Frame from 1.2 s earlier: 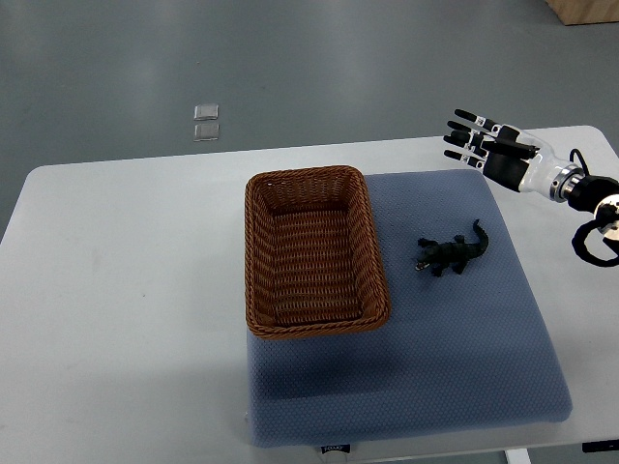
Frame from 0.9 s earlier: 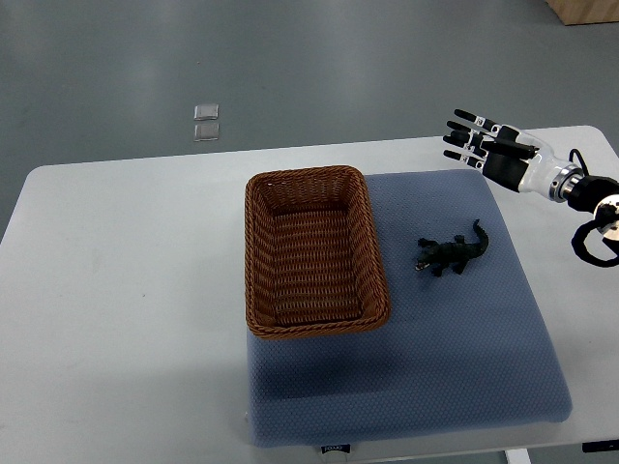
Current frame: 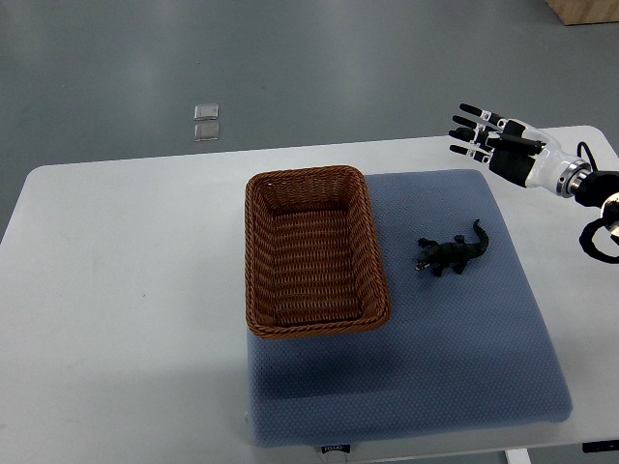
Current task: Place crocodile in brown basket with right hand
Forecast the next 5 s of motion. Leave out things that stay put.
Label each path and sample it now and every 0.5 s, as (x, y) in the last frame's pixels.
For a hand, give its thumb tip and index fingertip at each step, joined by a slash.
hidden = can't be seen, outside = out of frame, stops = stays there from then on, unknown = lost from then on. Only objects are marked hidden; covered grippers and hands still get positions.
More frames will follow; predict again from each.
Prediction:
white and black robot hand: (457, 132)/(450, 148) (458, 141)/(452, 143) (451, 164)/(440, 141) (440, 192)/(423, 140) (451, 239)/(398, 181) (471, 258)/(412, 216) (480, 263)/(417, 226) (473, 266)/(413, 229) (467, 268)/(408, 232) (465, 268)/(415, 239) (464, 266)/(422, 243)

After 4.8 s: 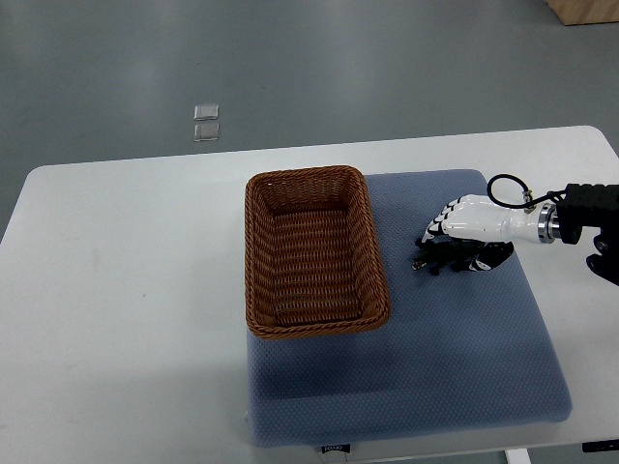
dark toy crocodile: (449, 250) (446, 249) (443, 248) (442, 241) (444, 219) (433, 202) (412, 192) (362, 200) (313, 208) (319, 226) (337, 214)
white and black robot hand: (464, 268)/(422, 244) (463, 262)/(423, 242) (462, 255)/(423, 241) (461, 250)/(426, 235) (457, 230)/(430, 214) (441, 213)/(417, 200) (416, 203)/(394, 193) (368, 211)/(343, 200) (319, 219)/(293, 207) (317, 226)/(269, 194) (326, 207)/(275, 147)

